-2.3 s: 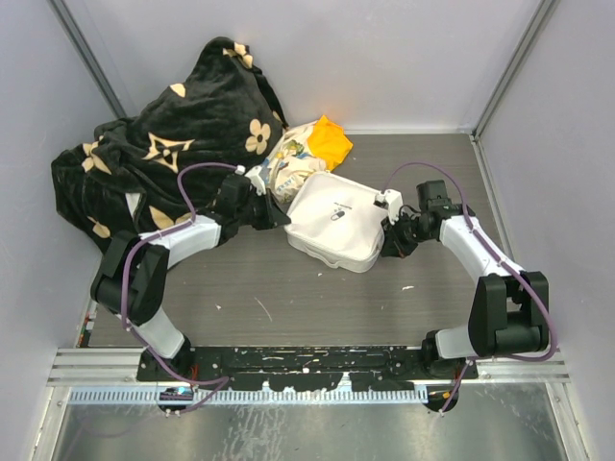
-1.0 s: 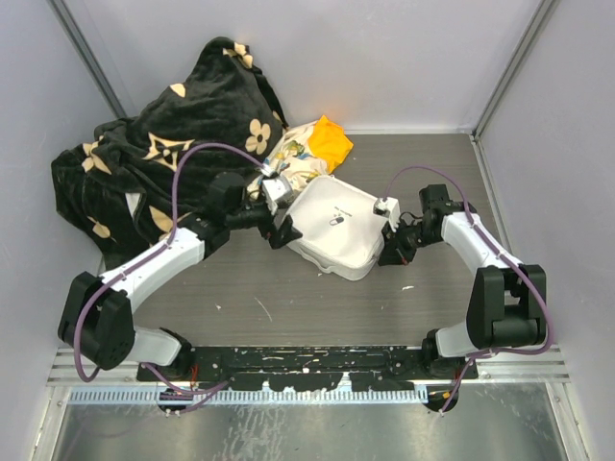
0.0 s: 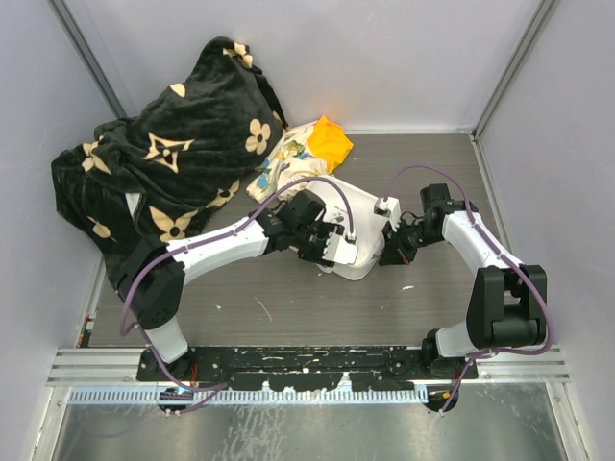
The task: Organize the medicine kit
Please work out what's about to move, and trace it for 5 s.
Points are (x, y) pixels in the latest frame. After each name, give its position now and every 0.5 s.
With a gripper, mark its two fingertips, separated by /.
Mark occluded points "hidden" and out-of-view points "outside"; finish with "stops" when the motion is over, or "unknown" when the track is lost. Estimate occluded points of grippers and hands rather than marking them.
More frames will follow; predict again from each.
white zippered medicine case: (337, 227) (338, 227) (340, 227) (345, 227) (345, 226) (343, 223) (345, 220) stops
left gripper: (324, 266)/(331, 261) (325, 259)/(330, 256) (330, 256)/(334, 253) (332, 257)/(336, 254) (325, 255)/(330, 251) (318, 271)/(331, 262) (324, 261)/(329, 258) (324, 256)/(327, 253) (322, 255)/(325, 251) stops
right gripper: (379, 265)/(380, 261) (380, 265)/(381, 261) (381, 269)/(382, 265) (369, 276)/(371, 272) (370, 274)/(372, 270) (383, 260)/(385, 256) (393, 253)/(394, 249) (391, 256)/(393, 252) (387, 260)/(389, 256) stops

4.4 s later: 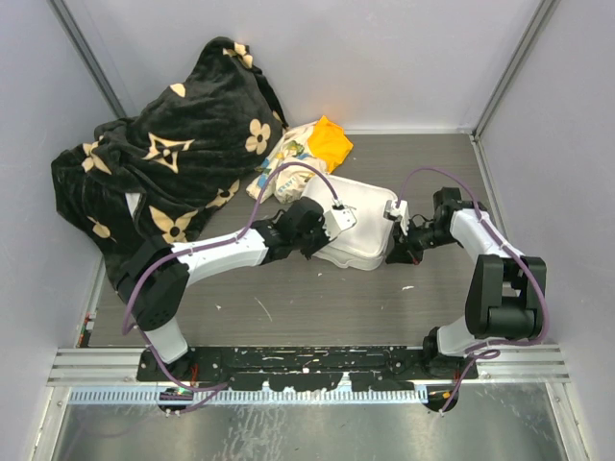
left gripper: (321, 254)/(325, 250) (320, 251)/(324, 247) (319, 249)/(323, 245) (313, 249)/(329, 236) (323, 261)/(345, 247) (341, 270)/(355, 264) (346, 266)/(351, 263) (343, 264)/(348, 260) (338, 262)/(344, 257) (329, 263)/(340, 255) (317, 266)/(336, 255)
right gripper: (385, 263)/(387, 259) (384, 262)/(386, 258) (383, 261)/(385, 257) (378, 261)/(380, 257) (373, 263)/(375, 259) (370, 266)/(372, 262) (365, 267)/(367, 263) (360, 266)/(361, 262) (356, 267)/(358, 263) (356, 264)/(358, 260) (358, 259)/(360, 255)

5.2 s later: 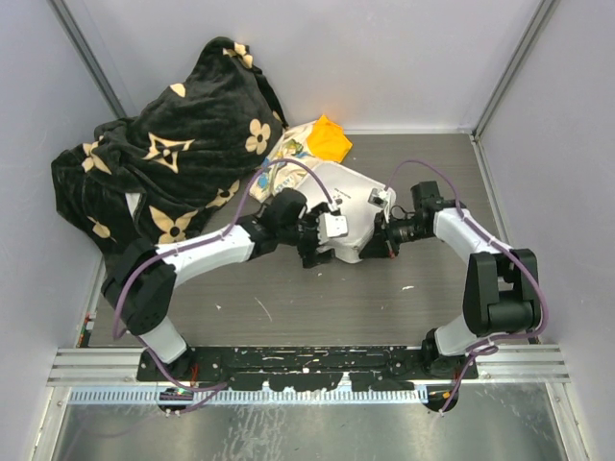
white zippered medicine case: (339, 211) (348, 213) (351, 213) (352, 218) (348, 214) (342, 214) (334, 218) (335, 219) (338, 220) (349, 228) (358, 228)
left gripper: (313, 267)/(334, 255) (299, 242)/(312, 236) (306, 236)/(311, 232) (311, 240)/(316, 236) (309, 238)/(317, 229) (296, 255)/(319, 236) (281, 281)/(308, 263) (285, 277)/(304, 254) (307, 265)/(315, 252) (320, 258)/(328, 223) (337, 228)/(344, 192)
right gripper: (358, 257)/(360, 254) (370, 260)/(372, 256) (373, 260)/(375, 256) (368, 270)/(370, 266) (363, 264)/(364, 261) (362, 260)/(355, 254) (364, 256)/(342, 246) (379, 213)/(363, 202) (381, 222)/(365, 217) (399, 258)/(381, 252) (399, 281)/(377, 279)

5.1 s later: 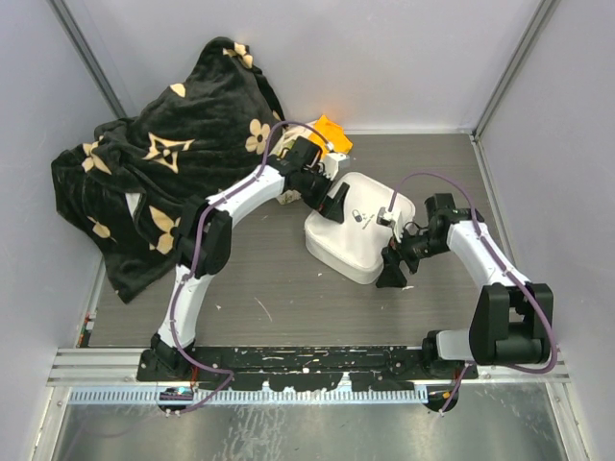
white zippered medicine case: (359, 228) (359, 228) (359, 228) (360, 228) (369, 229) (379, 230) (382, 230) stops
left gripper: (341, 222)/(348, 185) (312, 219)/(320, 191) (271, 238)/(282, 234) (269, 236)/(281, 232) (288, 252)/(301, 246) (308, 270)/(322, 262) (322, 269)/(336, 261) (328, 263)/(339, 256) (329, 257)/(336, 253) (330, 258)/(336, 253) (333, 262)/(341, 255)
right gripper: (399, 286)/(377, 285) (398, 278)/(372, 273) (359, 267)/(337, 256) (330, 265)/(305, 249) (343, 268)/(326, 255) (361, 270)/(352, 262) (365, 271)/(359, 264) stops

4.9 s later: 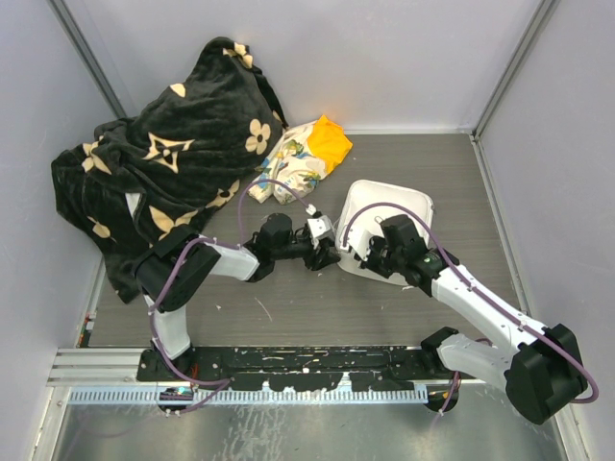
left gripper: (332, 264)/(341, 256) (334, 257)/(339, 253) (337, 259)/(339, 255) (338, 259)/(340, 255) (338, 259)/(341, 255) (337, 257)/(339, 255) (335, 256)/(337, 253) (335, 254)/(337, 251) (334, 254)/(336, 251) (338, 255)/(340, 252) (342, 251)/(344, 248)

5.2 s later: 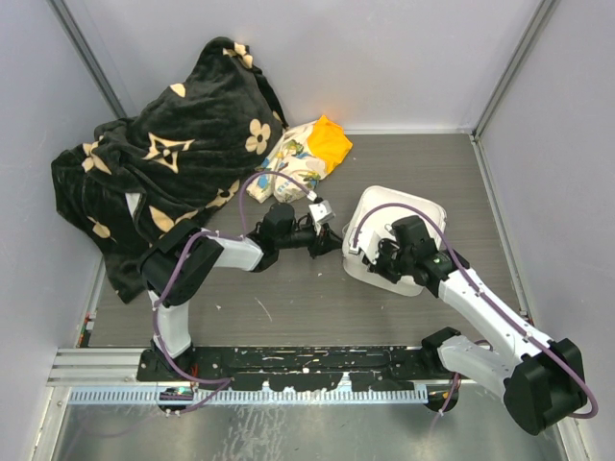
left gripper: (341, 247)/(344, 242) (340, 262)/(337, 245) (345, 265)/(339, 247) (346, 263)/(342, 253) (344, 262)/(345, 258) (343, 261)/(344, 257) (341, 259)/(343, 256) (339, 258)/(341, 255) (338, 257)/(340, 254) (339, 255)/(340, 252) (342, 255)/(343, 251)

